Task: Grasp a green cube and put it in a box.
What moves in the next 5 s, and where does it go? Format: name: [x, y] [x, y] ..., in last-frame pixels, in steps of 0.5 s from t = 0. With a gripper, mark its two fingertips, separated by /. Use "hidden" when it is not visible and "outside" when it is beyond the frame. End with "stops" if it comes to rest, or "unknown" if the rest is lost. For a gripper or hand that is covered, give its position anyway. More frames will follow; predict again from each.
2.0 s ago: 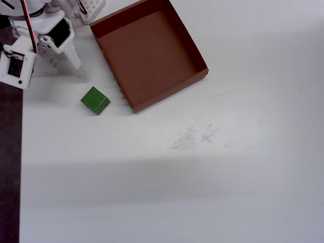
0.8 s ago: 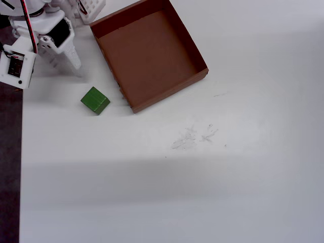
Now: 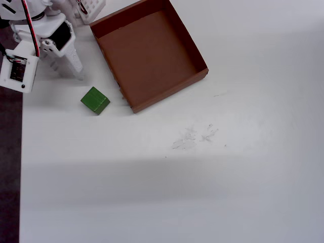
white robot gripper: [84, 78]/[79, 79] [82, 73]/[76, 75] [94, 75]/[67, 88] [96, 77]/[68, 94] [100, 81]/[72, 99] [103, 88]/[77, 106] [108, 92]/[82, 109] [111, 94]/[85, 108] [105, 96]/[85, 109] [100, 98]/[85, 109] [107, 85]/[93, 97]

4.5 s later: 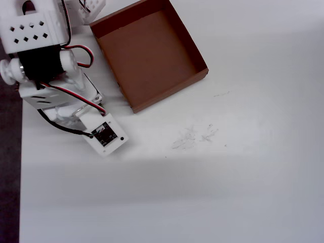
green cube: hidden hidden hidden [123, 64] [138, 47] [141, 51] [140, 51] [140, 51] stops
white robot gripper: [100, 98]/[85, 109] [107, 85]/[93, 97] [115, 73]/[101, 86] [130, 58]/[117, 72] [144, 40]/[134, 56] [146, 43]/[136, 59] [145, 43]/[135, 59] [145, 43]/[135, 60] [147, 40]/[135, 60] [147, 39]/[133, 61] [105, 77]/[74, 87]

